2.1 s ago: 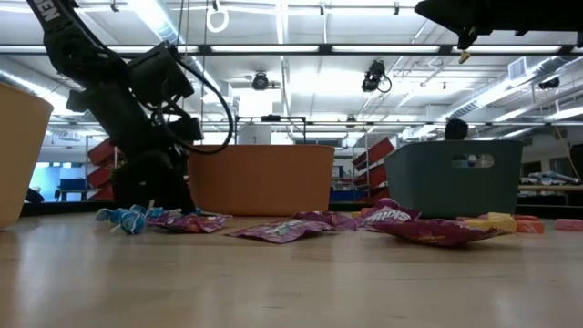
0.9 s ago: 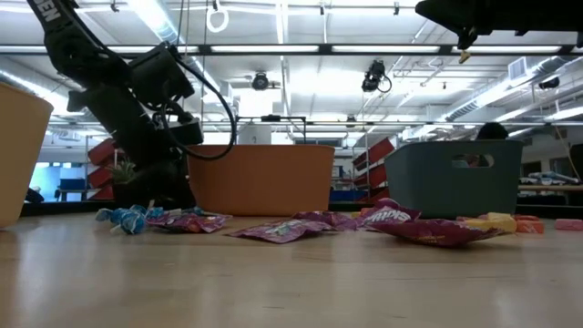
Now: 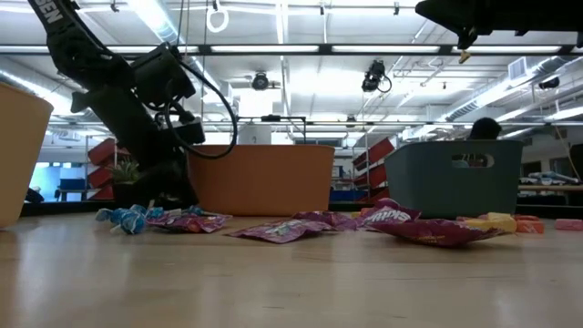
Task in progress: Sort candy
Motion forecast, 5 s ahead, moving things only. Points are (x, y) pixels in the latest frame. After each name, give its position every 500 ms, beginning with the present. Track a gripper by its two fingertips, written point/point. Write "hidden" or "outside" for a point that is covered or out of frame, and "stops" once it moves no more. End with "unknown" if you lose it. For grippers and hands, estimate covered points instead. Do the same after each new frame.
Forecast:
orange plastic bin: (261, 179) (261, 179) (261, 179) (271, 179) stops
robot's left gripper: (195, 202)/(195, 202) (194, 203)/(194, 203) (190, 218)/(190, 218) (211, 212)/(211, 212) (209, 206)/(208, 207) (201, 215)/(201, 216) (200, 202)/(200, 203) (190, 200)/(190, 204) (193, 199)/(193, 206) (196, 201)/(197, 207) (195, 208)/(195, 214)

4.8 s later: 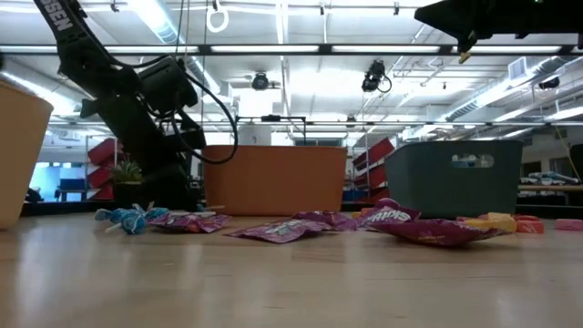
robot's left gripper: (194, 205)/(195, 212) (193, 211)/(192, 216) (196, 212)/(195, 217) (194, 214)/(192, 217) (194, 204)/(196, 202) (199, 200)/(207, 195) (196, 201)/(205, 196) (179, 212)/(188, 208) (189, 213)/(199, 208) (201, 206)/(212, 201) (186, 215)/(198, 211)

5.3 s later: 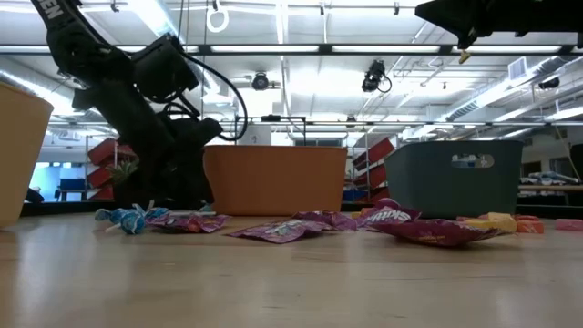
blue wrapped lollipop: (206, 212) (206, 213) (207, 212) (213, 194) (230, 116) (241, 68) (239, 78) (237, 88) (244, 104) (251, 120) (252, 131)
robot's left gripper: (200, 208)/(211, 202) (194, 223)/(205, 219) (189, 227)/(190, 227) (198, 201)/(198, 200) (223, 125)/(223, 125) (238, 70)/(238, 70) (239, 74)/(239, 74) (234, 95)/(234, 95) (240, 119)/(240, 119) (251, 122)/(251, 122) (248, 135)/(248, 135)

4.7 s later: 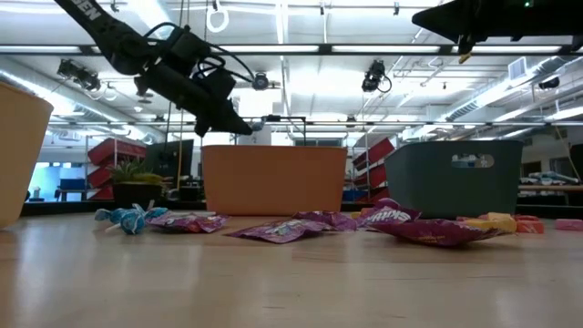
blue wrapped lollipop: (254, 127) (251, 135) (247, 142) (245, 144) hidden hidden hidden hidden hidden hidden hidden
robot's left gripper: (250, 132)/(250, 132) (245, 140)/(245, 140) (241, 145)/(241, 145) (239, 147)/(240, 146) (238, 147)/(240, 146) (255, 120)/(256, 118) (222, 114)/(220, 110) (188, 143)/(186, 139) (188, 156)/(186, 154) (191, 166)/(189, 164) (192, 177)/(191, 175)

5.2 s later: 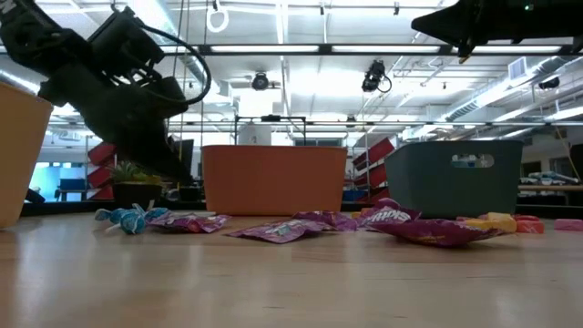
blue wrapped lollipop: (159, 214) (159, 214) (159, 214) (159, 214) (159, 214) (159, 214) (160, 215) (167, 214) (175, 214) (187, 188) (204, 144)
robot's left gripper: (191, 183)/(189, 182) (190, 199)/(188, 197) (191, 199)/(189, 198) (191, 199)/(189, 198) (188, 208)/(186, 207) (190, 207)/(189, 206) (190, 208)/(189, 207) (191, 219)/(190, 218) (192, 218)/(192, 218) (206, 200)/(206, 200) (231, 141)/(231, 141)

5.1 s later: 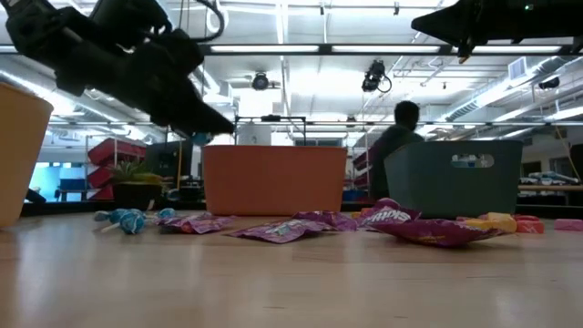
blue wrapped lollipop: (208, 136) (212, 91) (216, 46) (223, 44) (237, 60) (250, 85) (251, 128) hidden hidden hidden hidden
robot's left gripper: (232, 129)/(232, 129) (232, 80)/(232, 80) (233, 32)/(233, 32) (237, 27)/(237, 27) (252, 43)/(252, 43) (268, 79)/(268, 79) (266, 125)/(266, 125) (250, 153)/(250, 153) (244, 157)/(244, 157) stops

